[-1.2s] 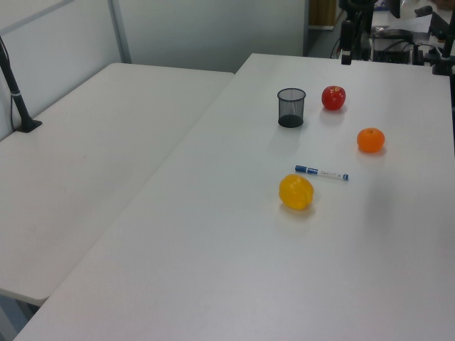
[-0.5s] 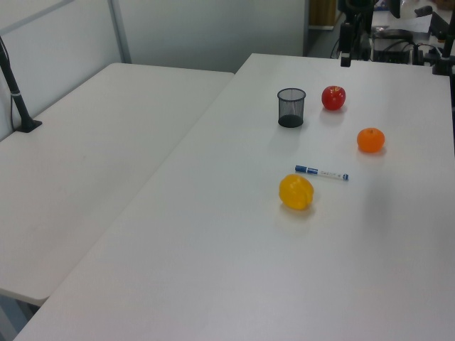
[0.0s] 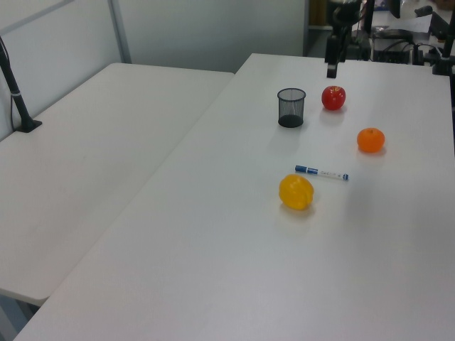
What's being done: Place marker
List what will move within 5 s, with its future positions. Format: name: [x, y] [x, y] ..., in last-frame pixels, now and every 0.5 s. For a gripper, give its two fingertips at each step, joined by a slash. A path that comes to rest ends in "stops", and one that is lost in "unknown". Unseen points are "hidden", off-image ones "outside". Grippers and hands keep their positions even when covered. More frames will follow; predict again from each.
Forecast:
blue and white marker: [321, 173] [321, 173] [321, 173] [321, 173] [321, 173] [321, 173] [321, 172] [322, 153] [326, 117] [322, 97] [305, 74]
gripper: [338, 64]/[329, 79] [323, 101]/[314, 116] [316, 132]/[308, 149] [313, 150]/[306, 167] [309, 160]/[304, 172] [307, 167]/[305, 173] [306, 169]/[305, 173] [306, 152]/[304, 156] [310, 109]/[309, 112] [309, 92]/[307, 94] [294, 65]/[291, 67]

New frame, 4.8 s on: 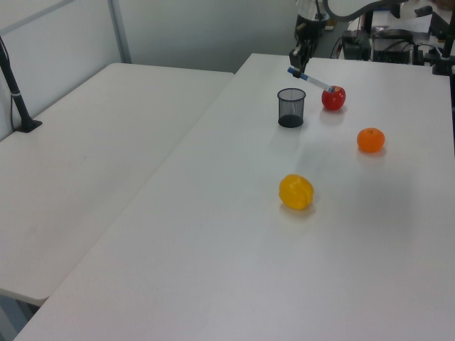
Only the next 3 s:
blue and white marker: [311, 80] [296, 65] [284, 65] [282, 80] [281, 86] [291, 100] [290, 102]
gripper: [299, 73]/[296, 75] [287, 55]/[284, 57] [276, 54]/[274, 56] [275, 70]/[272, 71] [276, 72]/[272, 75] [284, 67]/[268, 78] [279, 69]/[264, 80]

